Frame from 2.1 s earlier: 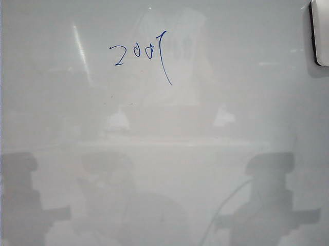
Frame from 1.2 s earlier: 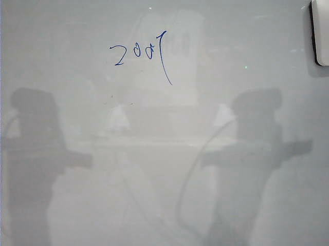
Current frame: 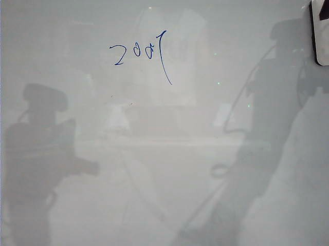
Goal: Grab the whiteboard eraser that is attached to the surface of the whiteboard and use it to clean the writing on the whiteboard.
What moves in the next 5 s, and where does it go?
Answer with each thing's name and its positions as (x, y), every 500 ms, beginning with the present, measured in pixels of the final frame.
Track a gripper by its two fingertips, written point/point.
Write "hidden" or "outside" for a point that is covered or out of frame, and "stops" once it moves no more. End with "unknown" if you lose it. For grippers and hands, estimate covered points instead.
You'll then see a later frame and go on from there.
white whiteboard eraser: (327, 31) (327, 31) (327, 31) (316, 25) (283, 9) (201, 5) (168, 9) (171, 25) (141, 58) (137, 62) (139, 33)
robot's right gripper: outside (327, 16)/outside (325, 24)/outside (328, 24)/outside outside outside (156, 6)/outside (167, 20)/(188, 4) (140, 62)/(158, 45) (134, 88)/(148, 68) (144, 37)/(158, 15)

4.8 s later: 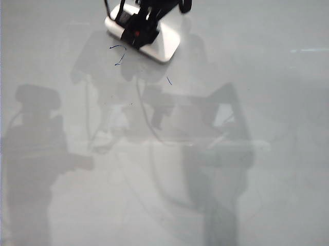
white whiteboard eraser: (143, 33) (134, 32) (126, 31) (113, 50) (120, 52) (137, 46) (132, 71) (141, 22) hidden (243, 9) (197, 46)
robot's right gripper: (144, 40)/(159, 18) (143, 39)/(156, 17) (121, 50)/(133, 26) (113, 48)/(125, 26) (112, 90)/(122, 67) (141, 39)/(150, 15) (131, 82)/(139, 58) (139, 31)/(150, 7) outside outside (179, 55)/(204, 43)

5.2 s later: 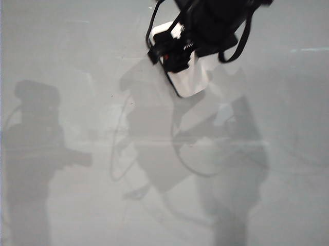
white whiteboard eraser: (180, 59) (169, 84) (183, 77) (138, 90) (186, 47) (266, 22) (291, 22) (303, 23) (312, 24) stops
robot's right gripper: (170, 65)/(195, 54) (159, 90)/(184, 79) (172, 83)/(198, 71) (128, 97)/(153, 85) (170, 49)/(198, 33) (266, 15)/(297, 3) (282, 14)/(314, 6) (303, 16)/outside (312, 16)/outside (312, 16)/outside (307, 20)/outside

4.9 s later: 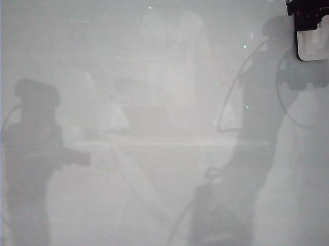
robot's right gripper: (307, 20)/outside (319, 0)/outside outside outside outside outside outside outside outside outside outside

